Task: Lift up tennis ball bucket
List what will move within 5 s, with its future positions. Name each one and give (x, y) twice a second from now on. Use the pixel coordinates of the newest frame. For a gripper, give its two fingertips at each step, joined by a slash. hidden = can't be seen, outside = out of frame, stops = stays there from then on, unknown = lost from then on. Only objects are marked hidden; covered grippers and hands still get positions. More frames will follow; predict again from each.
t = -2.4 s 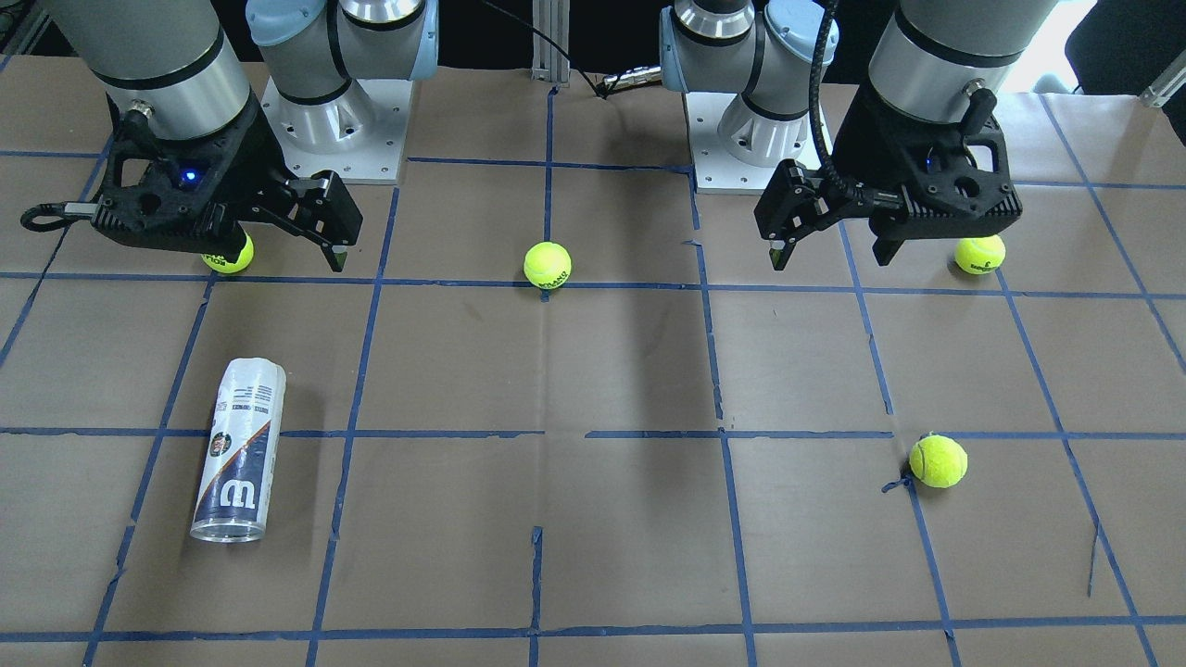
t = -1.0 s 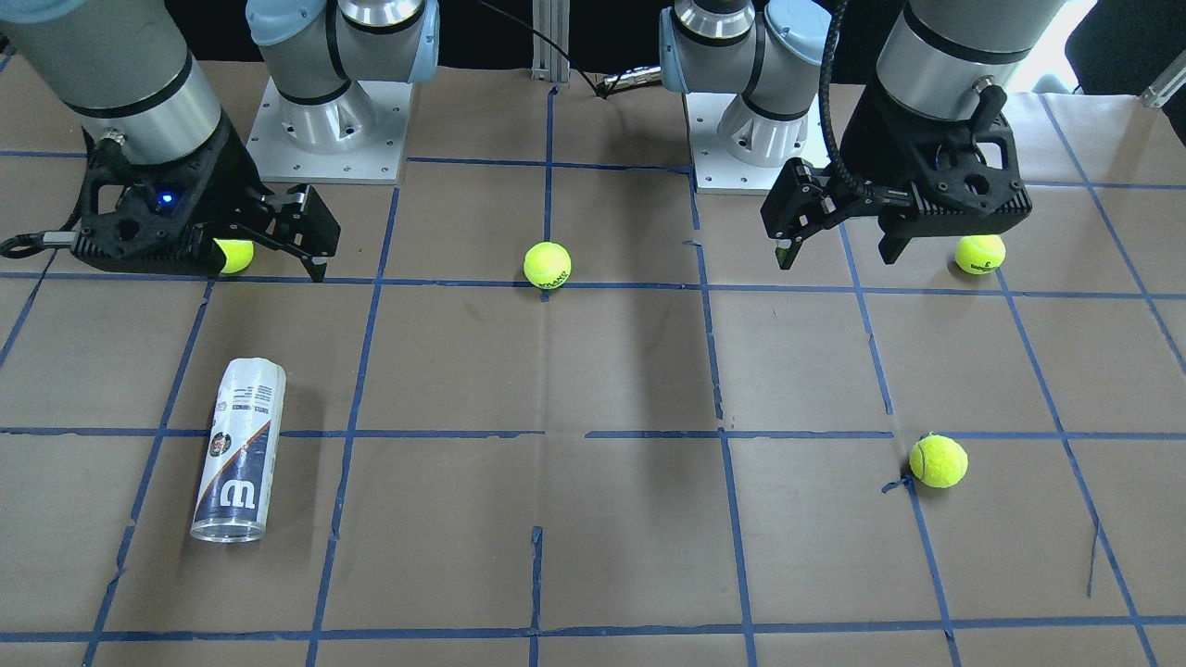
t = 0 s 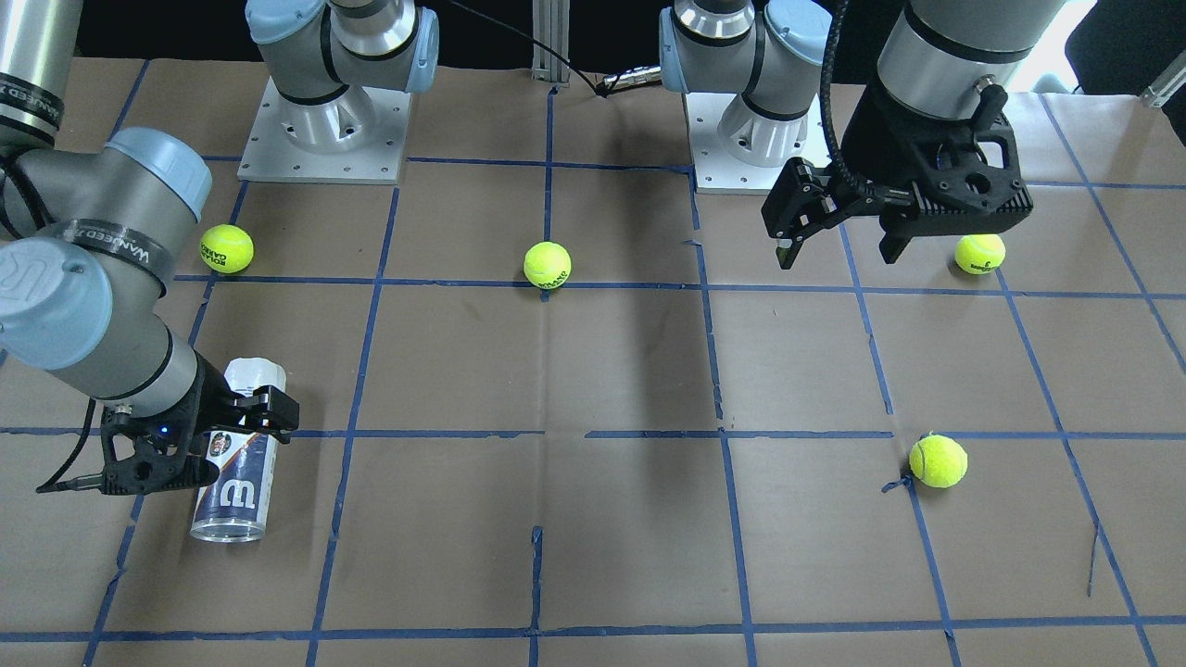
clear tennis ball can with white label: (239, 450) (239, 450) (239, 450) (239, 453) (238, 456) (237, 460) (310, 479) (414, 503) (489, 524) (538, 541) (545, 552)
robot's right gripper: (285, 435)/(203, 444) (275, 447)/(193, 462) (266, 459)/(188, 471) (279, 455)/(205, 465) (288, 442)/(220, 451) (268, 450)/(227, 456) (348, 457)/(299, 478) (456, 474)/(422, 516) (525, 503)/(513, 551) (544, 514)/(540, 564) (543, 504)/(538, 575)

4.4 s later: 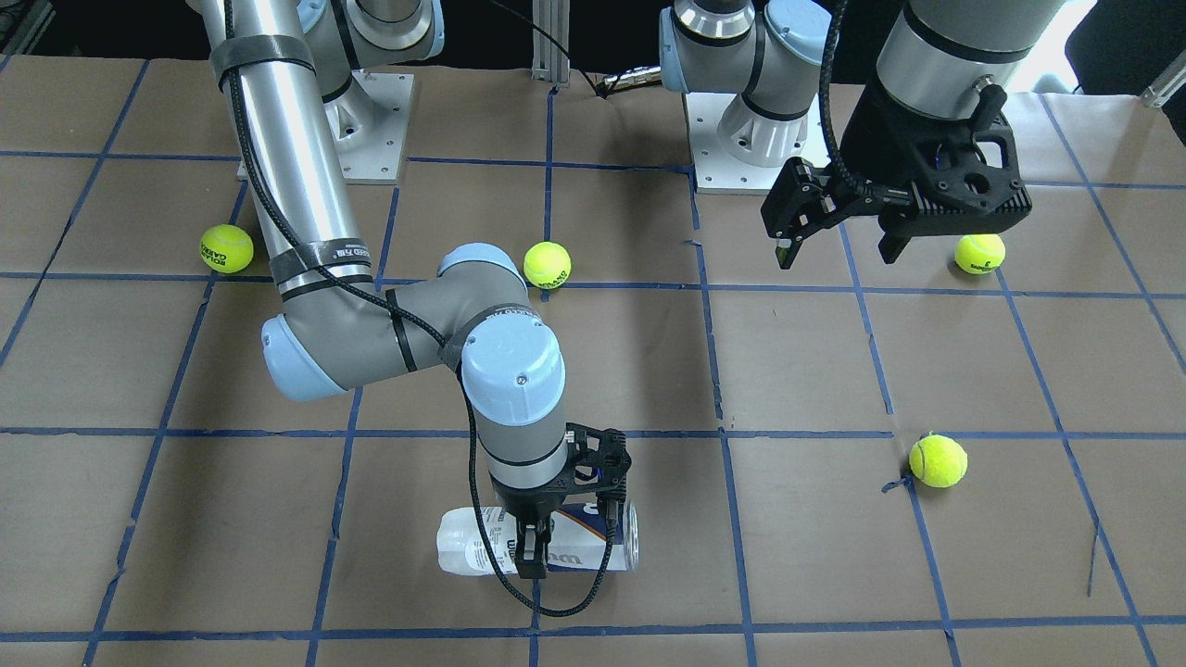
clear tennis ball can with white label: (537, 539) (544, 550) (545, 552) (545, 552) (545, 552) (545, 552) (545, 549) (562, 540) (583, 529) (603, 518) (623, 513)
robot's left gripper: (879, 259)/(785, 263) (874, 262)/(781, 267) (863, 290)/(772, 293) (821, 450)/(741, 451) (751, 514)/(686, 516) (674, 536)/(621, 533) (622, 530)/(572, 523) (586, 525)/(562, 521) (572, 503)/(569, 503) (587, 481)/(582, 481) (620, 504)/(615, 504)
robot's right gripper: (543, 514)/(539, 563) (544, 503)/(539, 574) (524, 517)/(509, 593) (409, 510)/(331, 579) (316, 349)/(215, 377) (299, 289)/(201, 296) (294, 290)/(194, 295) (298, 292)/(199, 292) (304, 293)/(208, 287) (324, 291)/(228, 284) (323, 293)/(228, 286)

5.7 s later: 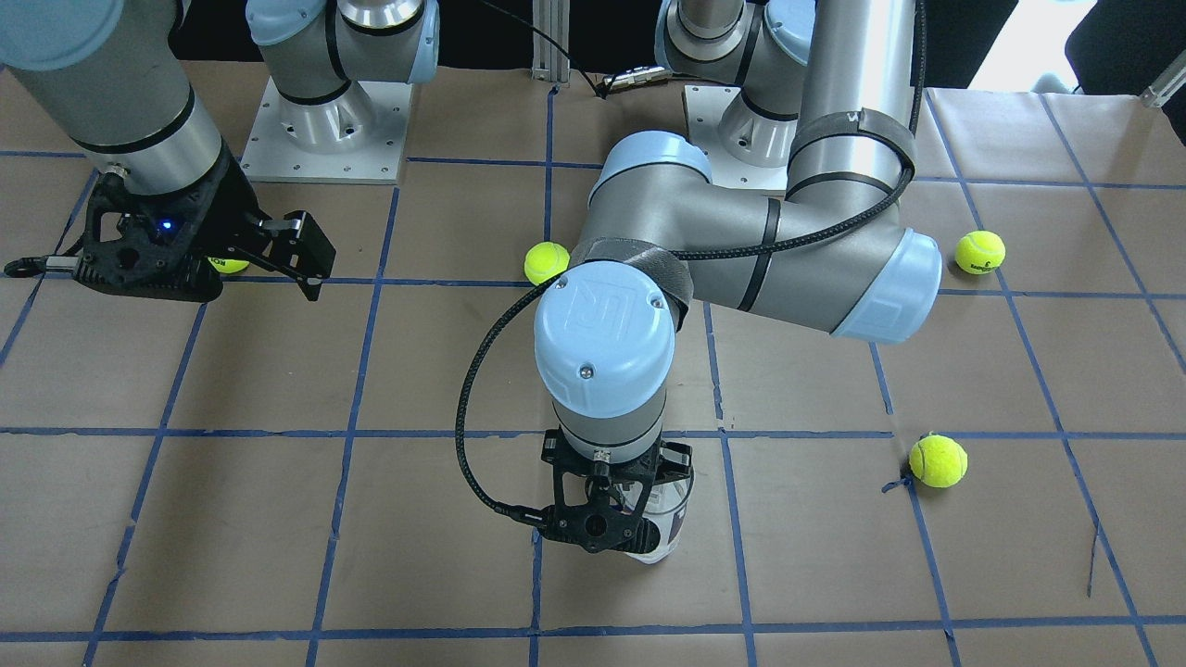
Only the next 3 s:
robot's left gripper: (623, 480)/(617, 480) (649, 471)/(591, 464) (692, 368)/(613, 358) (774, 265)/(698, 261) (816, 253)/(729, 249) (825, 248)/(738, 244) (829, 248)/(742, 244)

